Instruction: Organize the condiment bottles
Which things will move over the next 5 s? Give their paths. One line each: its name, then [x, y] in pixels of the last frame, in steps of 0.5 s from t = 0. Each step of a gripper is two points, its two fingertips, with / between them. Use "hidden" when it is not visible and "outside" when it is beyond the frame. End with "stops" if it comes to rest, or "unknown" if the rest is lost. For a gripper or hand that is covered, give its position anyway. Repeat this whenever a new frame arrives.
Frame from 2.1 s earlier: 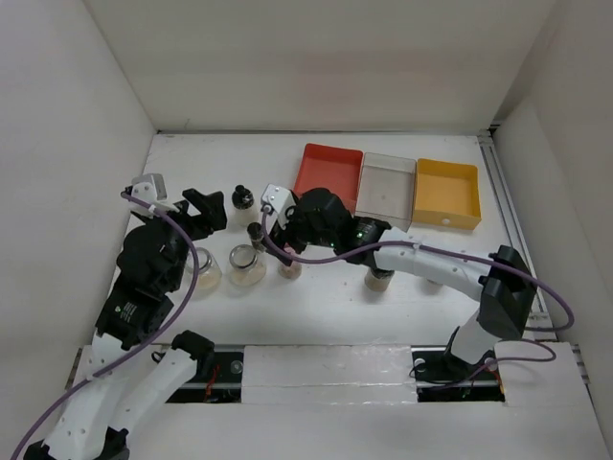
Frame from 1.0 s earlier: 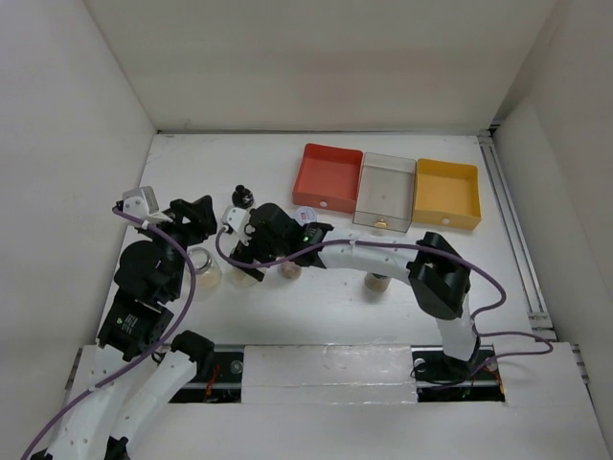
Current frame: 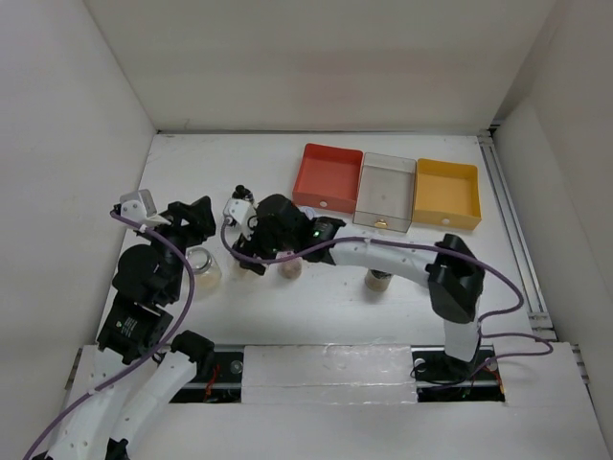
round glass jar with silver lid: [249, 261] [307, 134] [326, 146] [318, 157] [311, 172] [313, 170] [321, 162] stops
red tray: [328, 177] [328, 177] [331, 159] [330, 160] [324, 177] [322, 179] [324, 170] stops
robot's left gripper: [182, 203]/[206, 196] [182, 202]/[206, 196] [185, 202]/[209, 196] [186, 202]/[210, 196] [188, 202]/[213, 196] [189, 202]/[213, 196] [189, 202]/[213, 196] [189, 201]/[213, 195] [193, 201]/[217, 196] stops
robot's right gripper: [241, 262]/[251, 238] [300, 130]/[321, 116] [318, 143]/[337, 133] [311, 159]/[330, 148] [302, 180]/[322, 168] [304, 163]/[325, 152] [310, 158]/[330, 149] [316, 161]/[342, 149] [361, 212]/[390, 202] [375, 255]/[397, 248] [374, 257]/[382, 255]

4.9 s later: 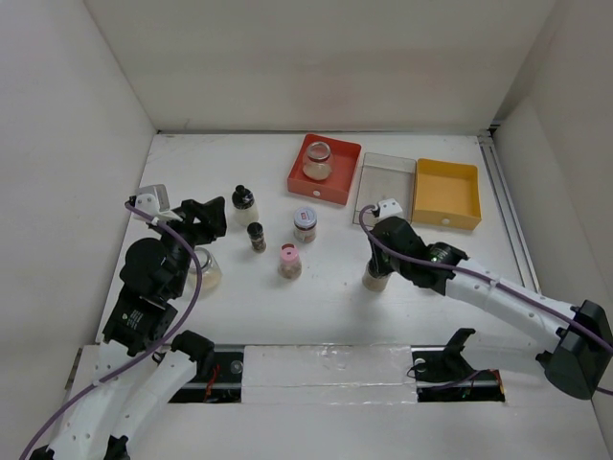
black-capped bottle of brown spice: [377, 272] [375, 211] [384, 164] [376, 165] stops
black-capped bottle of white powder: [244, 205] [244, 205] [244, 205] [244, 205] [244, 205] [244, 205] [246, 205] [255, 206] [303, 178] [398, 165] [400, 171]
robot's left gripper: [197, 201]/[221, 197] [200, 200]/[223, 196] [201, 200]/[224, 196] [203, 200]/[226, 196] [203, 200]/[227, 195] [183, 203]/[207, 193] [179, 203]/[203, 194] [186, 202]/[210, 193] [189, 202]/[214, 193] [195, 201]/[219, 193] [196, 201]/[221, 193]
robot's right gripper: [375, 257]/[383, 254] [373, 181]/[383, 178] [382, 152]/[390, 150] [374, 150]/[382, 148] [371, 148]/[388, 143] [276, 198]/[286, 183] [234, 206]/[246, 186] [231, 194]/[236, 187] [293, 155]/[300, 149] [396, 144]/[404, 142] [396, 152]/[404, 150]

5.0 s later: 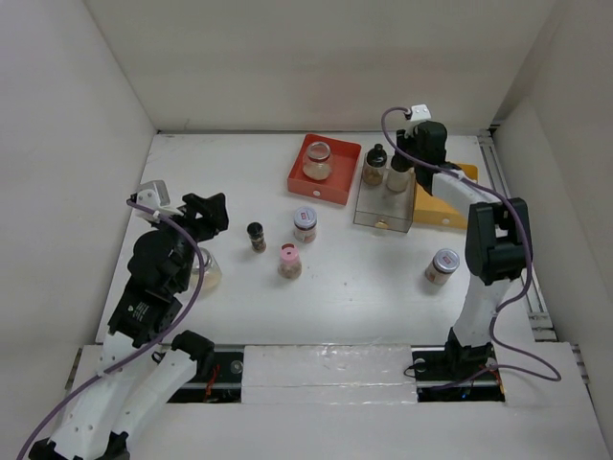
pink-capped spice bottle: [289, 261] [289, 261] [289, 261] [289, 261] [312, 223] [357, 191] [374, 195] stops
white-lidded sauce jar: [305, 224] hidden hidden hidden [305, 224] [305, 224] [305, 224] [305, 224] [305, 224] [305, 224] [312, 214]
robot's right gripper: [396, 151]/[404, 150] [392, 141]/[414, 137] [294, 227]/[308, 205] [287, 271]/[297, 247] [284, 256]/[292, 241] [365, 175]/[381, 168] [368, 196]/[384, 191] [362, 191]/[381, 186] [360, 179]/[367, 177] [294, 232]/[313, 209] [293, 226]/[306, 210]

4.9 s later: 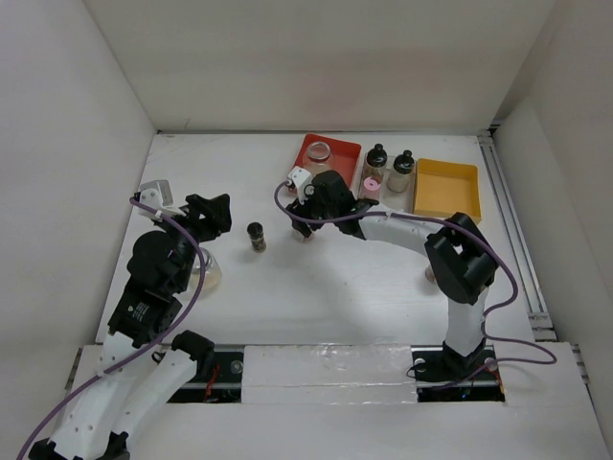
white-lidded sauce jar: [305, 224] [350, 163] [428, 145] [441, 163] [431, 170] stops
white-lidded sauce jar: [442, 266] [442, 266] [442, 266] [442, 266] [442, 266] [442, 266] [442, 266] [440, 266] [446, 235] [464, 166] [460, 176]
robot's left gripper: [201, 200]/[226, 194] [202, 200]/[227, 194] [203, 200]/[228, 194] [205, 200]/[229, 194] [205, 200]/[230, 194] [206, 200]/[230, 195] [223, 200]/[248, 200] [221, 201]/[246, 201] [222, 201]/[247, 201] [225, 200]/[250, 199] [227, 199]/[252, 198]
robot's right gripper: [293, 226]/[306, 210] [319, 185]/[336, 170] [443, 118]/[469, 116] [436, 154]/[457, 155] [421, 161]/[441, 161] [424, 147]/[453, 147] [438, 216]/[474, 220] [429, 252]/[463, 258] [433, 254]/[456, 257] [459, 157]/[483, 162] [454, 165]/[475, 169]

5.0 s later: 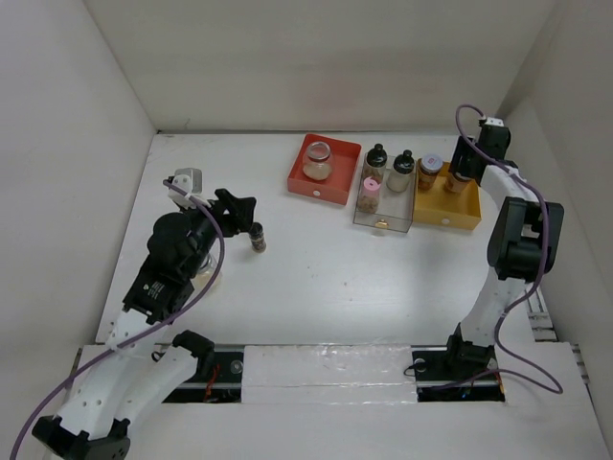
small dark pepper shaker: [257, 238] [257, 238] [257, 238] [257, 238] [257, 238] [263, 228] [365, 197] [392, 195] [389, 203] stops
robot's left gripper: [227, 199]/[252, 198] [224, 199]/[250, 197] [195, 200]/[221, 194] [189, 200]/[214, 193] [188, 199]/[213, 192] [195, 198]/[220, 192] [200, 198]/[226, 193] [205, 198]/[230, 193] [206, 198]/[231, 193] [206, 198]/[231, 193] [172, 202]/[198, 191]
robot's right gripper: [454, 166]/[474, 170] [453, 155]/[480, 162] [402, 113]/[407, 112] [268, 237]/[281, 209] [250, 243]/[261, 217] [251, 234]/[257, 221] [370, 160]/[385, 152] [389, 199]/[403, 194] [383, 198]/[404, 192] [375, 179]/[404, 168] [234, 270]/[238, 237]

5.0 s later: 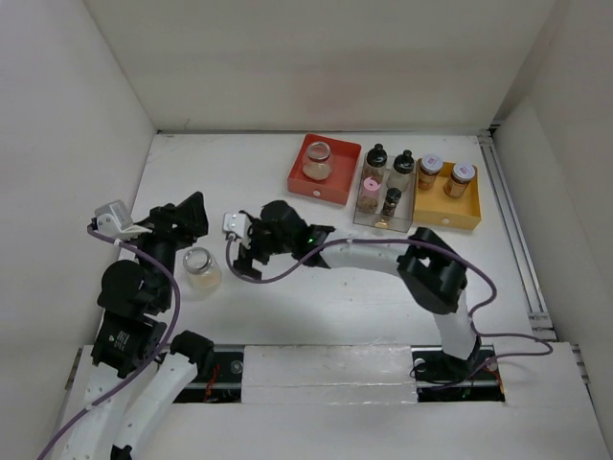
round glass jar with silver lid: [202, 269] [202, 269] [209, 269] [288, 225] [391, 161] [410, 175] [428, 189] [436, 195] stops
robot's left gripper: [172, 202]/[198, 191] [167, 211]/[194, 195] [172, 211]/[199, 196] [183, 205]/[210, 194] [207, 201]/[234, 194] [209, 203]/[236, 197] [210, 202]/[238, 197] [210, 203]/[243, 196] [210, 203]/[244, 196] stops
robot's right gripper: [234, 270]/[238, 237] [195, 276]/[196, 243] [190, 280]/[190, 255] [254, 244]/[260, 219] [417, 146]/[446, 144] [437, 166]/[462, 170] [436, 177]/[460, 184] [434, 181]/[457, 189] [438, 166]/[468, 177] [403, 156]/[437, 152] [331, 232]/[350, 204]

